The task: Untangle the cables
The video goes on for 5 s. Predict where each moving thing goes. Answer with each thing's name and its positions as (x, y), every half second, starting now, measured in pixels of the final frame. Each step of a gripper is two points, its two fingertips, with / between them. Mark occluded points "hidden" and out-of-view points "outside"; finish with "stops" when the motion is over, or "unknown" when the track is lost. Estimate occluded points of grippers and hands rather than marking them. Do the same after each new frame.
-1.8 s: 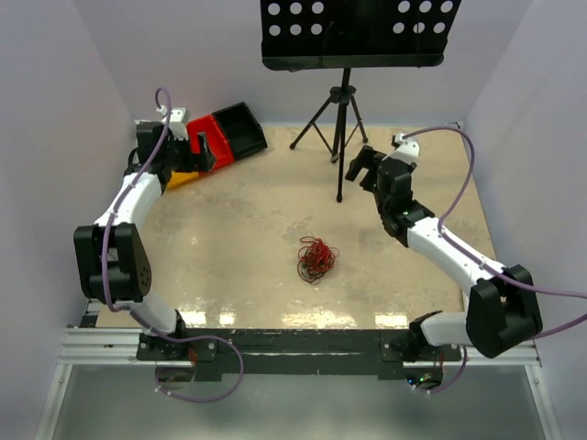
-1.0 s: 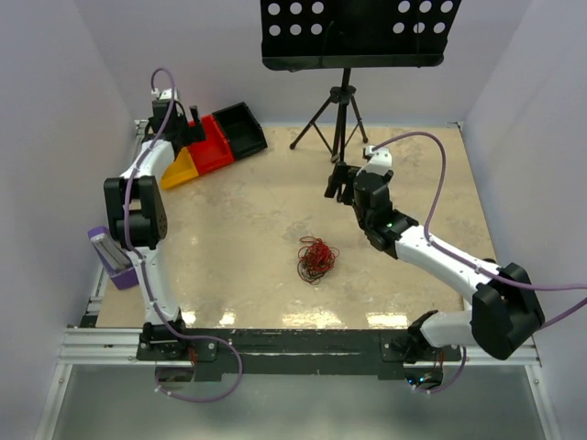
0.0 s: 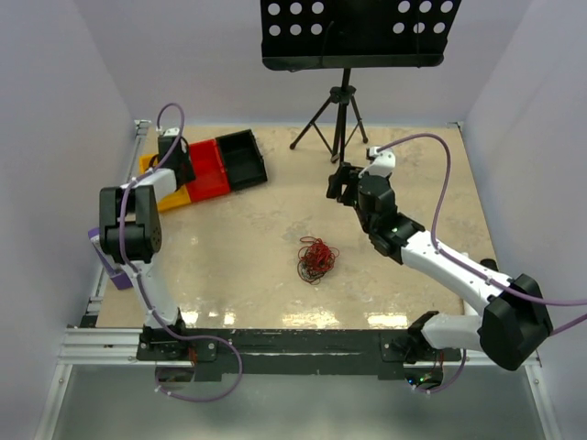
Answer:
joined yellow, red and black bins: (205, 170) (230, 198) (245, 202) (253, 207) (263, 218) (273, 223) (280, 227) stops
red and black cable bundle: (316, 259) (316, 259) (316, 259) (301, 278) (299, 280) (299, 281) (300, 283) (301, 283) (301, 283) (301, 283) (296, 280)
red cable: (316, 255) (316, 255) (316, 255) (301, 273) (299, 276) (299, 276) (300, 278) (301, 279) (301, 279) (299, 277) (293, 274)
dark brown cable: (315, 261) (315, 261) (315, 261) (300, 279) (297, 282) stops
thin brown cable: (316, 263) (316, 263) (316, 263) (300, 281) (298, 284) stops
robot's left gripper: (179, 177)/(188, 175) (204, 198)/(214, 198) (217, 200)/(227, 201) (226, 205)/(235, 206) (235, 215)/(248, 216) (247, 223)/(268, 229) (254, 229)/(273, 239) (241, 209)/(260, 222) (227, 218)/(238, 224) (225, 214)/(239, 222) (241, 204)/(258, 226)
robot's right gripper: (331, 177)/(357, 180) (321, 196)/(347, 199) (307, 230)/(333, 233) (285, 258)/(311, 259) (304, 224)/(330, 231) (324, 224)/(338, 228) (330, 216)/(354, 224) (301, 251)/(325, 255) (305, 271)/(322, 273) (308, 280)/(309, 280) (301, 274)/(301, 274)

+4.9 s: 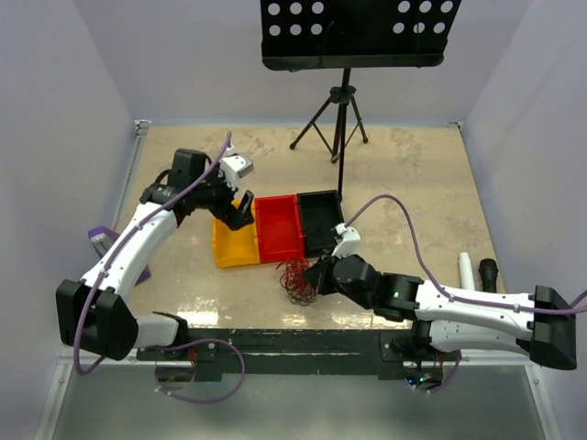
red and black cable bundle: (297, 280) (285, 280) (284, 278) (281, 270) (281, 272) (289, 290) (294, 296) (297, 299) stops
red cable: (294, 274) (283, 273) (281, 270) (276, 260) (270, 241) (261, 217) (235, 167) (217, 149) (219, 177) (227, 187) (219, 190)
dark brown cable: (297, 283) (285, 283) (284, 281) (281, 274) (280, 275) (286, 290) (291, 294) stops
thin brown cable: (297, 284) (285, 284) (284, 282) (281, 275) (281, 277) (287, 293) (288, 301) stops
robot's left gripper: (234, 200)/(254, 221) (261, 230)/(266, 250) (263, 244)/(263, 268) (264, 240)/(265, 246) (256, 224)/(256, 224) (243, 181)/(243, 181) (185, 95)/(185, 96) (176, 89)/(177, 89) (190, 138)/(191, 138) (192, 156)/(192, 156) (179, 159)/(180, 159)
robot's right gripper: (303, 273)/(303, 273) (295, 272)/(295, 272) (294, 270)/(294, 270) (290, 266)/(290, 266) (301, 287)/(301, 287) (307, 313)/(307, 313) (312, 322)/(312, 322) (313, 321)/(313, 321) stops

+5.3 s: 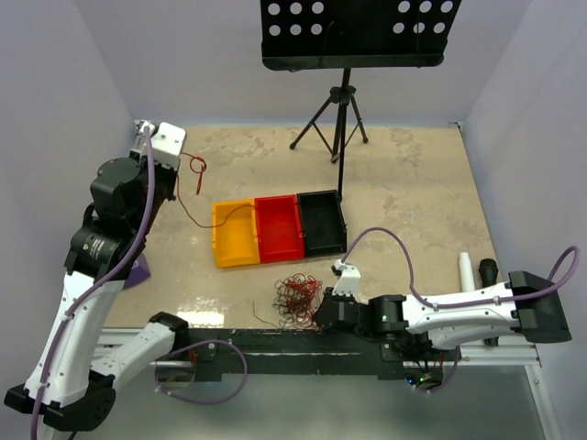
red and black cable bundle: (298, 300) (299, 300) (299, 300) (299, 300) (299, 300) (299, 300) (299, 300) (300, 300) (300, 299) (298, 295) (291, 290)
red cable: (205, 192) (211, 199) (233, 217) (235, 225) (236, 232) stops
dark brown cable: (294, 295) (295, 295) (295, 295) (295, 295) (295, 295) (295, 295) (295, 295) (295, 295) (295, 293) (289, 279) (271, 235)
thin brown cable: (290, 304) (291, 304) (291, 304) (291, 304) (291, 304) (291, 304) (291, 304) (291, 304) (291, 304) (288, 298) (277, 280)
robot's left gripper: (167, 159)/(167, 159) (181, 165)/(181, 166) (210, 184)/(211, 185) (216, 177)/(216, 177) (222, 200)/(222, 200) (221, 195)/(244, 212) (264, 203)/(276, 233) (284, 262)/(284, 291) (287, 277)/(287, 288) (283, 269)/(283, 269) (263, 213)/(263, 213)

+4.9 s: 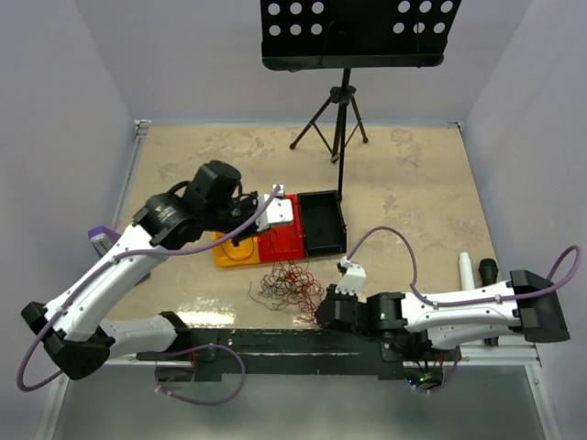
red and black cable bundle: (290, 289) (294, 293) (278, 293) (269, 296) (286, 304) (293, 307) stops
dark brown cable: (275, 249) (251, 175) (223, 138) (214, 106) (230, 117) (237, 129) (242, 137) (245, 140) (239, 141) (238, 141) (229, 142)
thin brown cable: (277, 285) (279, 259) (254, 235) (241, 224) (236, 224) (240, 239) (247, 249) (256, 246) (258, 246) (259, 244) (264, 241)
robot's left gripper: (268, 229)/(268, 229) (231, 156)/(231, 156) (190, 101)/(190, 101) (142, 37)/(143, 38) (188, 90)/(189, 91) (209, 91)/(210, 92) (216, 100)/(217, 102) (217, 102)/(218, 103) (210, 103)/(211, 105) (208, 104)/(209, 105) (203, 105)/(205, 107)
robot's right gripper: (317, 314)/(318, 314) (315, 315)/(315, 315) (297, 308)/(297, 308) (301, 313)/(301, 313) (320, 307)/(320, 307) (308, 294)/(332, 297) (288, 269)/(316, 262) (268, 257)/(299, 241) (271, 248)/(298, 233) (253, 266)/(276, 246) (246, 264)/(255, 257)

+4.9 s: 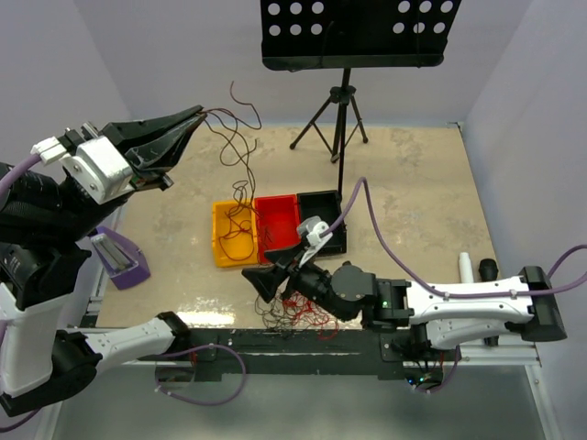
dark brown cable: (236, 142) (211, 142) (225, 154) (258, 178) (273, 198) (280, 191) (278, 198) (278, 212) (290, 219) (310, 225) (309, 225)
thin brown cable: (259, 244) (280, 234) (326, 215) (353, 179) (311, 194) (313, 170) (310, 179) (306, 183) (312, 178) (323, 174) (314, 166)
robot's left gripper: (205, 104)/(206, 106) (165, 104)/(167, 105) (164, 118)/(165, 119) (211, 166)/(211, 166) (233, 176)/(249, 188) (227, 175)/(261, 196) (227, 180)/(259, 203) (248, 179)/(275, 207) (258, 205)/(278, 237) (278, 211)/(299, 231) (293, 221)/(305, 242)
robot's right gripper: (244, 269)/(262, 254) (293, 241)/(293, 241) (363, 197)/(363, 197) (386, 156)/(386, 156) (332, 146)/(332, 146) (327, 106)/(327, 106) (300, 113)/(300, 113) (290, 114)/(290, 114) (301, 96)/(302, 96) (314, 83)/(314, 83) (305, 84)/(305, 84)

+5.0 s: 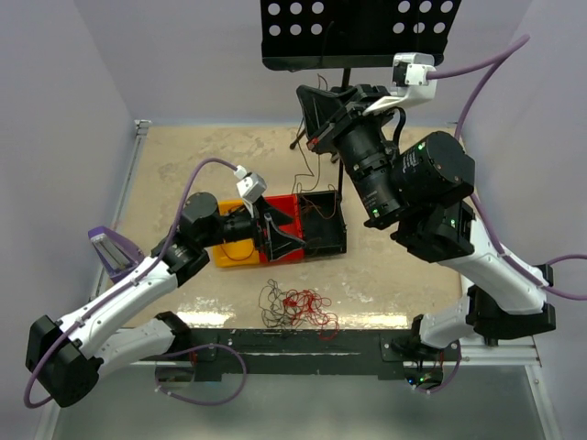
dark brown cable: (309, 225) (315, 233) (310, 231) (309, 234) (291, 233) (272, 234) (270, 206) (269, 172) (256, 163) (219, 140) (208, 133)
thin brown cable: (314, 165) (315, 169) (310, 165) (307, 165) (306, 165) (459, 146) (515, 144) (387, 168) (352, 161) (313, 164) (324, 168)
robot's left gripper: (293, 220)/(305, 242) (292, 225)/(294, 227) (286, 216)/(298, 237) (289, 221)/(290, 224) (283, 225)/(283, 225) (251, 220)/(251, 220) (250, 207)/(250, 207) (253, 164)/(253, 164) (233, 147)/(233, 147) (190, 124)/(190, 124) (182, 121)/(182, 121)
robot's right gripper: (304, 84)/(304, 84) (300, 84)/(301, 84) (295, 91)/(295, 91) (291, 87)/(291, 87) (300, 85)/(300, 85) (494, 57)/(494, 57) outside (390, 89)/(390, 89) (339, 91)/(339, 91) (324, 98)/(324, 98) (315, 117)/(316, 117)

